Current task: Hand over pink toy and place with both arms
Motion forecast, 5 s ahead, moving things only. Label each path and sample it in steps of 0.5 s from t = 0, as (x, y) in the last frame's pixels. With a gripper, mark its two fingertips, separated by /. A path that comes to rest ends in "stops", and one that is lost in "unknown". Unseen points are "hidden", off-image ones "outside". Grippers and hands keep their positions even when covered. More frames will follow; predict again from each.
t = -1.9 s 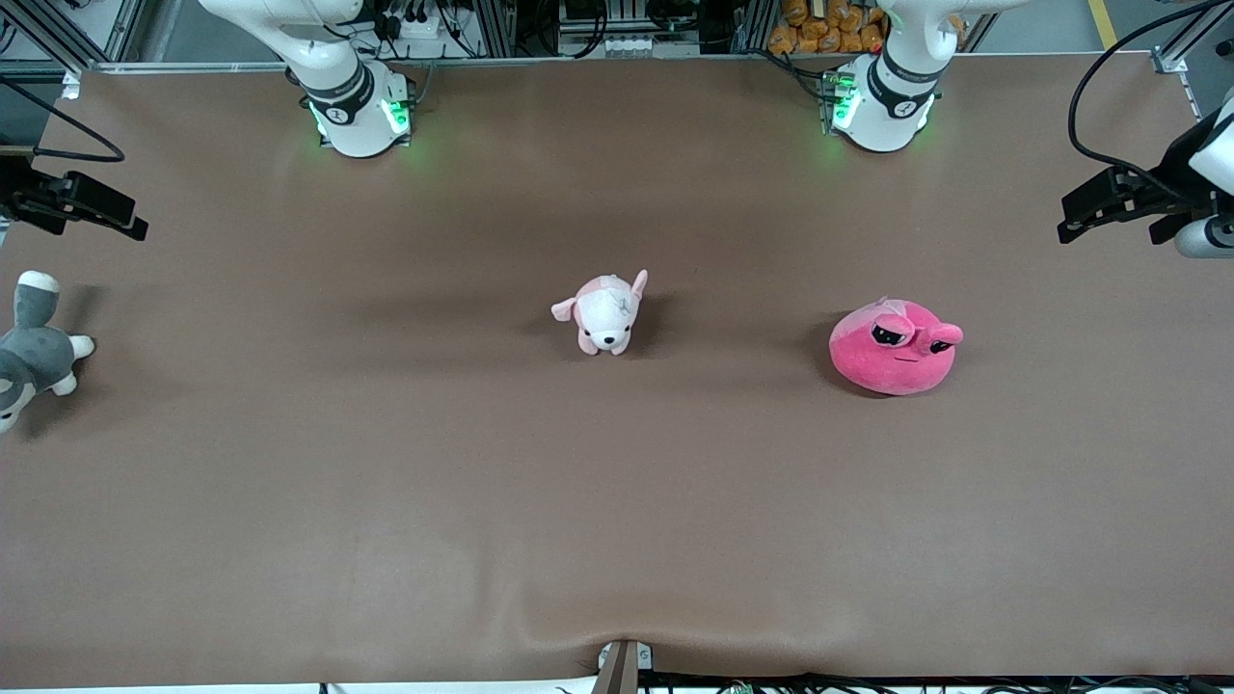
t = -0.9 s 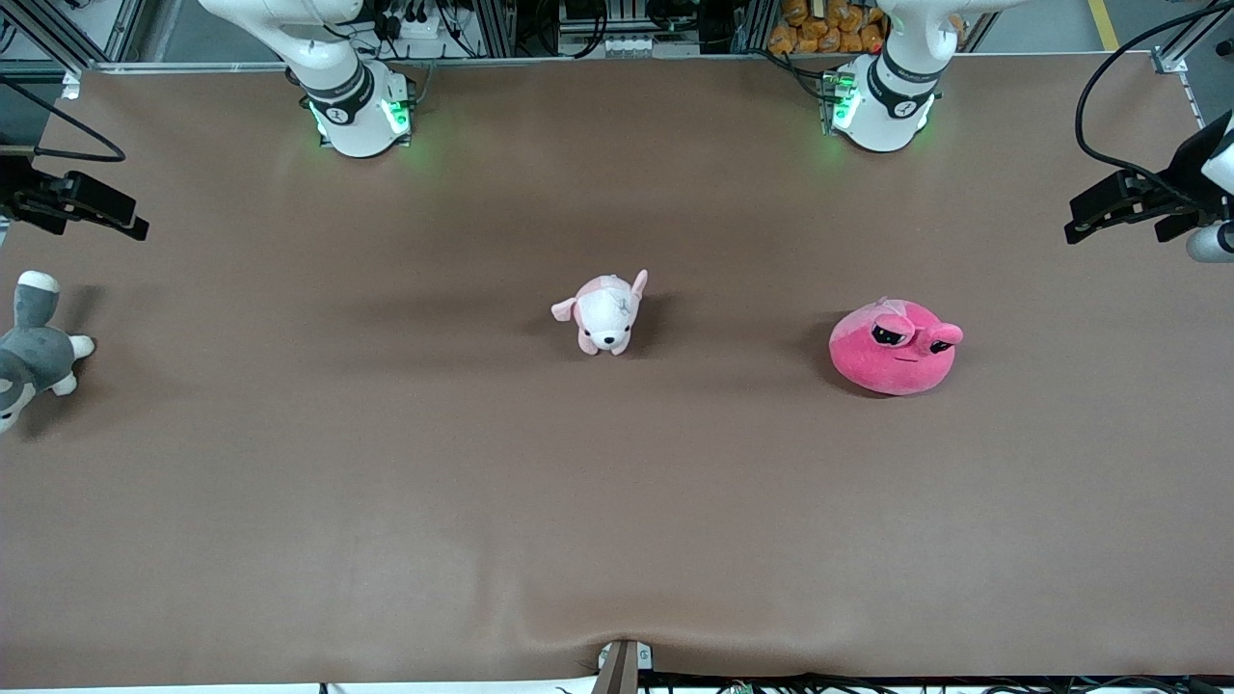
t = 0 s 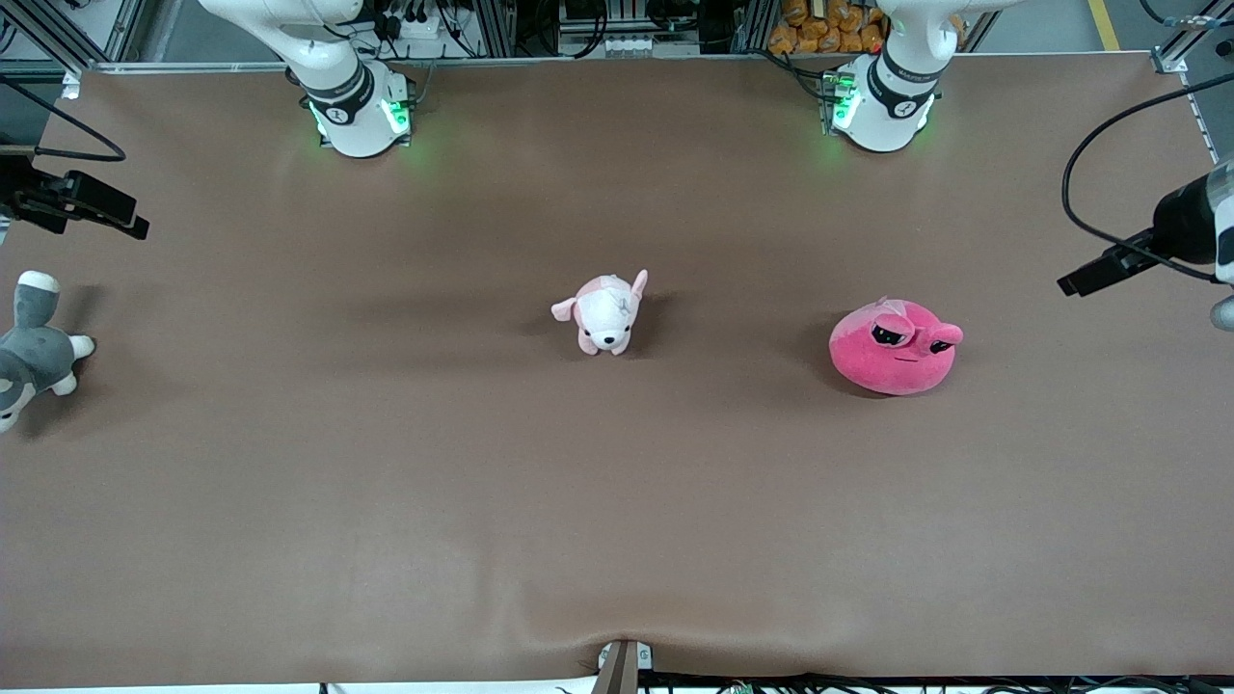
round pink plush toy: (893, 347) (893, 347) (893, 347) (893, 347) (893, 347) (889, 350) (885, 354) (880, 358) (822, 338) (749, 312) (679, 298)
robot's left gripper: (1070, 289)/(1131, 252) (1020, 339)/(1040, 283) (987, 334)/(986, 275) (956, 337)/(949, 279) (944, 352)/(936, 299) (935, 340)/(932, 317) (935, 338)/(934, 330) (925, 337)/(924, 329) (877, 316)/(876, 308) (776, 272)/(776, 263) (692, 257)/(690, 249)
robot's right gripper: (66, 226)/(142, 231) (65, 225)/(141, 231) (66, 222)/(142, 228) (68, 222)/(143, 228) (68, 223)/(144, 228) (68, 223)/(144, 228) (71, 223)/(146, 227) (113, 225)/(179, 223) (233, 222)/(298, 224) (358, 211)/(420, 238) (468, 219)/(498, 276)

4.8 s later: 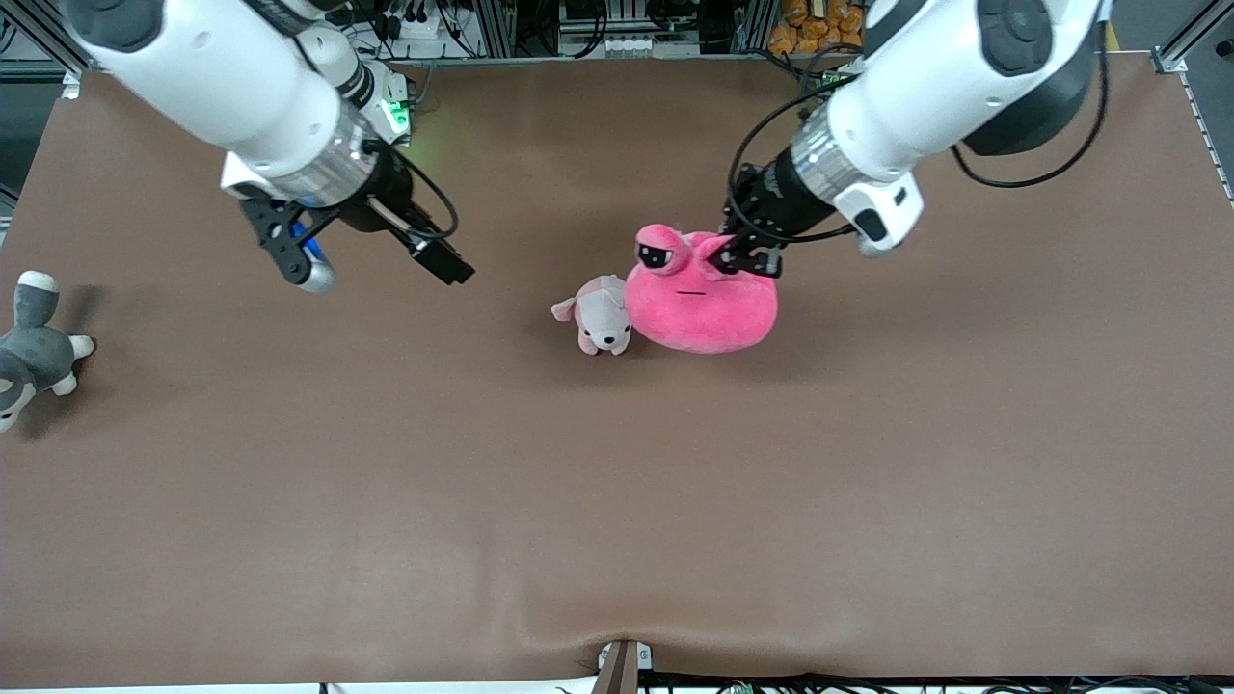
round pink plush toy: (700, 295) (653, 293) (633, 285) (628, 281) (598, 286) (544, 300) (465, 321) (371, 336) (311, 337) (306, 336) (312, 349)
robot's left gripper: (713, 257)/(712, 249) (662, 253)/(660, 245) (636, 237)/(633, 229) (635, 236)/(632, 228) (639, 245)/(630, 220) (659, 266)/(634, 195) (780, 298)/(771, 225) (905, 314)/(938, 257) (1015, 302)/(1087, 285) (1027, 307)/(1105, 299) (1043, 287)/(1127, 278)
robot's right gripper: (429, 224)/(469, 274) (553, 186)/(570, 250) (569, 198)/(576, 266) (580, 221)/(586, 287) (586, 243)/(588, 269) (550, 272)/(550, 281) (430, 293)/(432, 302) (332, 324)/(335, 332) (254, 322)/(258, 328) (238, 303)/(260, 324) (213, 304)/(258, 330)

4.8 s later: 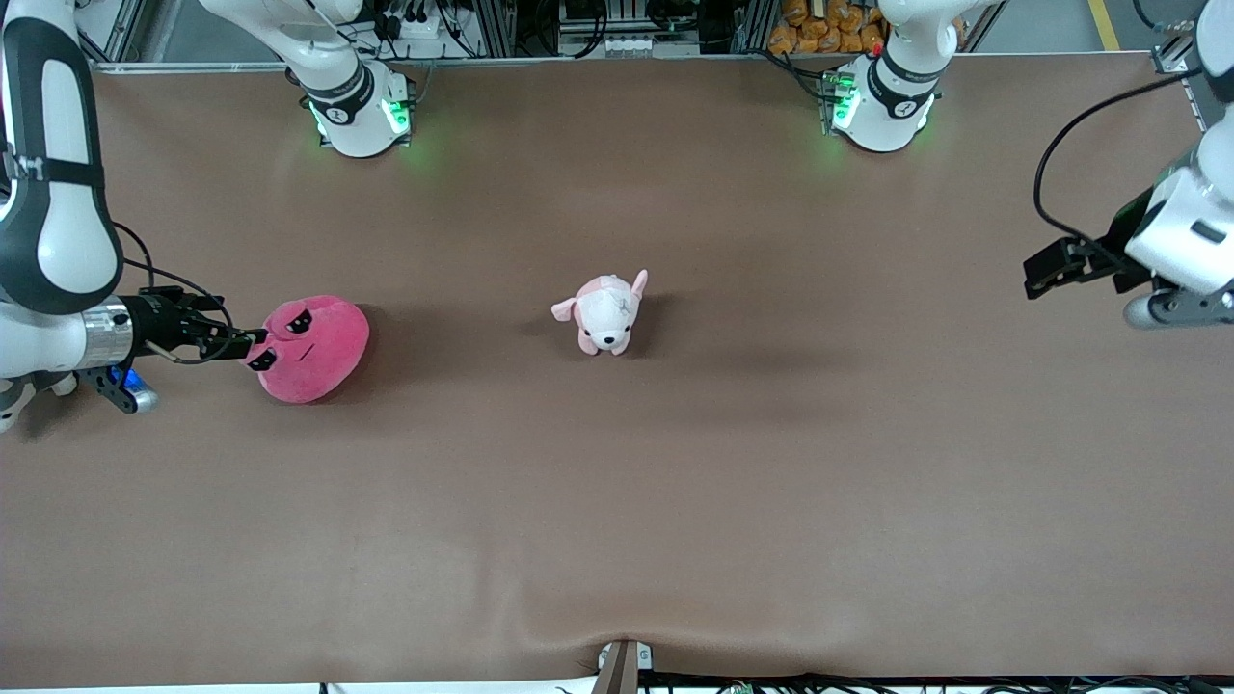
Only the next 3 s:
robot's left gripper: (1036, 296)/(1118, 288) (1046, 281)/(1132, 272) (1059, 245)/(1149, 237) (1063, 234)/(1148, 219) (1060, 233)/(1145, 219) (1045, 228)/(1128, 219) (1043, 218)/(1129, 213)
robot's right gripper: (222, 302)/(262, 333) (205, 296)/(260, 313) (115, 278)/(185, 278) (50, 229)/(132, 226) (55, 211)/(139, 211) stops

